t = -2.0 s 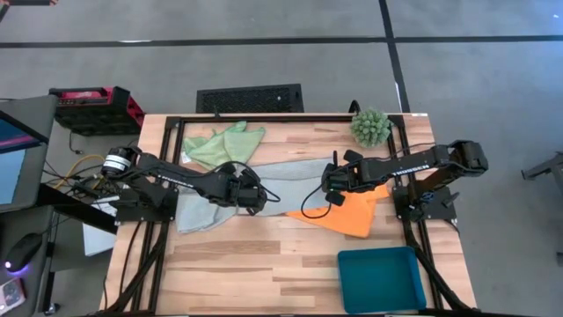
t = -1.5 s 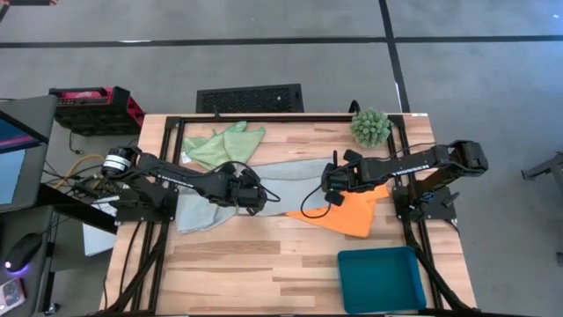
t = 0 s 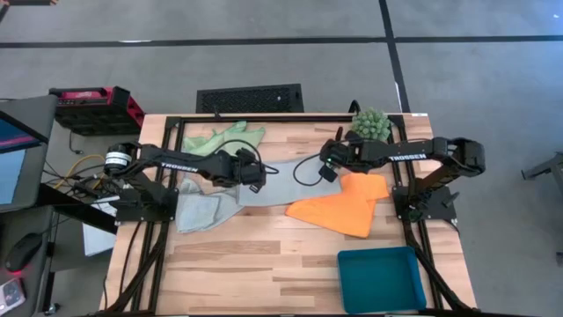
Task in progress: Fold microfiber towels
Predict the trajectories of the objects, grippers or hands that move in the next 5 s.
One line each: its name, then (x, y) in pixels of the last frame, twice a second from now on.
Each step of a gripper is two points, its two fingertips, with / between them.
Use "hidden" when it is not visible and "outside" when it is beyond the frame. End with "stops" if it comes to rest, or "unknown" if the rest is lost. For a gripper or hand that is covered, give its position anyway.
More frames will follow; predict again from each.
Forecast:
gray ribbed microfiber towel: (289, 182) (289, 182) (289, 182) (290, 182) (291, 182) (294, 181) (304, 180) (318, 180) stops
robot's left gripper: (245, 167)/(247, 169) (245, 172)/(250, 178) (248, 200)/(250, 207) (246, 198)/(247, 206) (246, 199)/(246, 200) (272, 188)/(272, 188) (300, 180)/(300, 180) (332, 180)/(332, 180) (333, 174)/(333, 177) (333, 174)/(331, 182) (320, 169)/(319, 178)
robot's right gripper: (331, 154)/(333, 151) (326, 155)/(332, 147) (318, 172)/(322, 162) (317, 178)/(320, 168) (317, 177)/(320, 168) (324, 179)/(327, 169) (331, 186)/(333, 177) (336, 189)/(338, 180) stops

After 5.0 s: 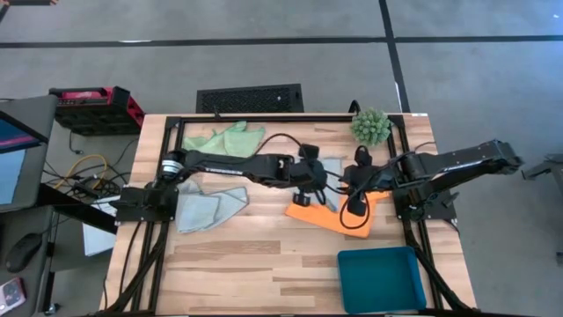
robot's left gripper: (320, 169)/(319, 178) (297, 161)/(297, 171) (288, 162)/(288, 171) (288, 162)/(288, 172) (288, 162)/(288, 172) (288, 162)/(288, 172) (287, 164)/(288, 174) (296, 189)/(294, 198) (296, 194)/(294, 201) (298, 189)/(295, 196) (302, 187)/(300, 192)
robot's right gripper: (338, 189)/(339, 180) (319, 193)/(320, 186) (311, 194)/(313, 187) (313, 188)/(316, 181) (320, 180)/(323, 173) (331, 169)/(335, 163) (337, 167)/(342, 161) (337, 181)/(341, 174) (337, 186)/(340, 178) stops

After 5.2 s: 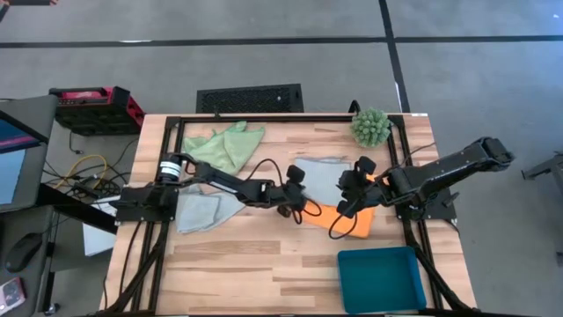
gray ribbed microfiber towel: (322, 181) (325, 180) (325, 180) (324, 181) (324, 181) (328, 187) (339, 204) (352, 222) (365, 239) (369, 254) (368, 266)
robot's left gripper: (305, 186)/(305, 187) (313, 183)/(313, 183) (315, 185)/(315, 185) (318, 186)/(318, 186) (314, 187)/(313, 187) (313, 194)/(313, 194) (326, 211)/(326, 211) (335, 229)/(335, 229) (351, 249)/(351, 249) (351, 268)/(351, 268) (350, 286)/(350, 286)
robot's right gripper: (337, 186)/(340, 179) (338, 202)/(339, 195) (326, 207)/(328, 194) (325, 203)/(327, 191) (326, 199)/(328, 191) (339, 195)/(339, 195) (352, 216)/(352, 215) (364, 236)/(364, 235) (383, 257)/(383, 256) (390, 276)/(389, 275) (389, 292)/(389, 290)

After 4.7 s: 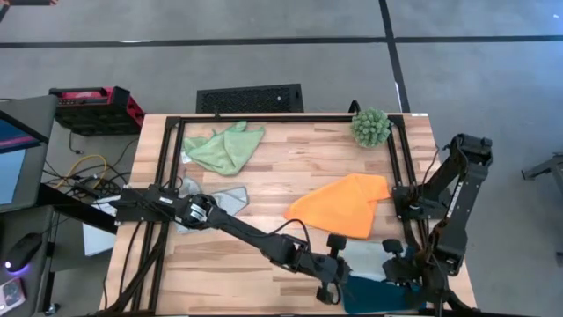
gray ribbed microfiber towel: (368, 260) (369, 269) (376, 283) (379, 285) (382, 286) (384, 288) (385, 289) (383, 283) (379, 278) stops
teal plastic tray: (381, 280) (381, 280) (381, 280) (381, 280) (381, 280) (382, 281) (382, 280) (380, 274) (377, 269) stops
robot's left gripper: (350, 275)/(350, 275) (351, 288)/(351, 288) (348, 284)/(348, 288) (348, 279)/(346, 290) (349, 277)/(347, 288) (345, 278)/(343, 290) (340, 279)/(338, 290) stops
robot's right gripper: (389, 284)/(388, 282) (390, 293)/(389, 292) (398, 296)/(396, 291) (399, 301)/(392, 288) (392, 301)/(383, 285) (364, 286)/(358, 271) (360, 293)/(354, 277) (355, 285)/(349, 270) (350, 277)/(346, 262) (352, 269)/(348, 255) (352, 269)/(349, 254)

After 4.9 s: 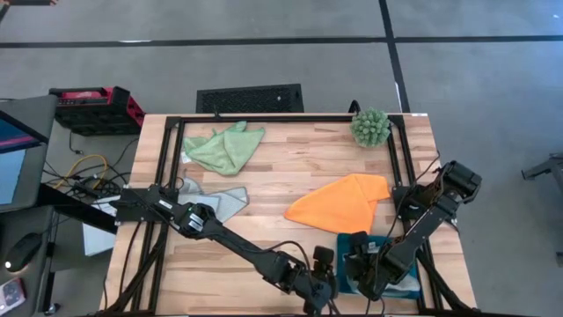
gray ribbed microfiber towel: (381, 274) (381, 272) (380, 271) (379, 269) (378, 268) (377, 266) (374, 264) (374, 264) (373, 264) (372, 264) (374, 270)
robot's left gripper: (338, 277)/(336, 288) (343, 279)/(341, 290) (342, 276)/(340, 286) (342, 277)/(339, 287) (342, 276)/(339, 286) (342, 277)/(339, 287) (342, 278)/(339, 288) (343, 277)/(341, 288) (338, 259)/(338, 271) (323, 244)/(324, 255) (320, 243)/(321, 254)
robot's right gripper: (352, 269)/(349, 254) (352, 269)/(348, 254) (351, 267)/(348, 252) (348, 256)/(346, 242) (352, 268)/(348, 253) (352, 258)/(349, 243) (348, 249)/(346, 235) (349, 254)/(347, 240) (351, 228)/(352, 213) (356, 218)/(358, 204) (362, 234)/(362, 220)

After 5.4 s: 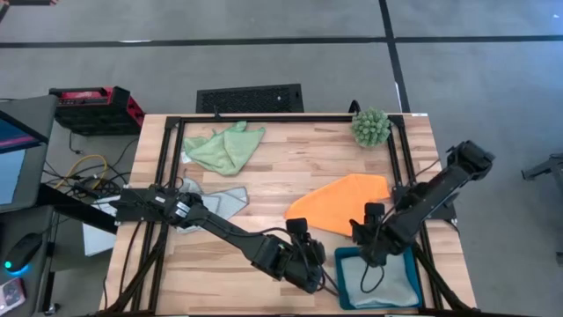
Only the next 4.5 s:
robot's left gripper: (316, 241)/(318, 252) (288, 220)/(290, 229) (280, 206)/(281, 212) (267, 188)/(269, 194) (282, 214)/(283, 220) (285, 211)/(287, 217) (284, 212)/(285, 217) (292, 220)/(292, 226) (293, 219)/(293, 221) (309, 207)/(309, 207)
robot's right gripper: (365, 240)/(364, 225) (360, 239)/(359, 223) (359, 236)/(358, 220) (357, 229)/(357, 214) (355, 226)/(356, 211) (353, 225)/(355, 210) (353, 225)/(354, 210) (353, 225)/(354, 210) (353, 225)/(354, 210) (350, 220)/(352, 205)

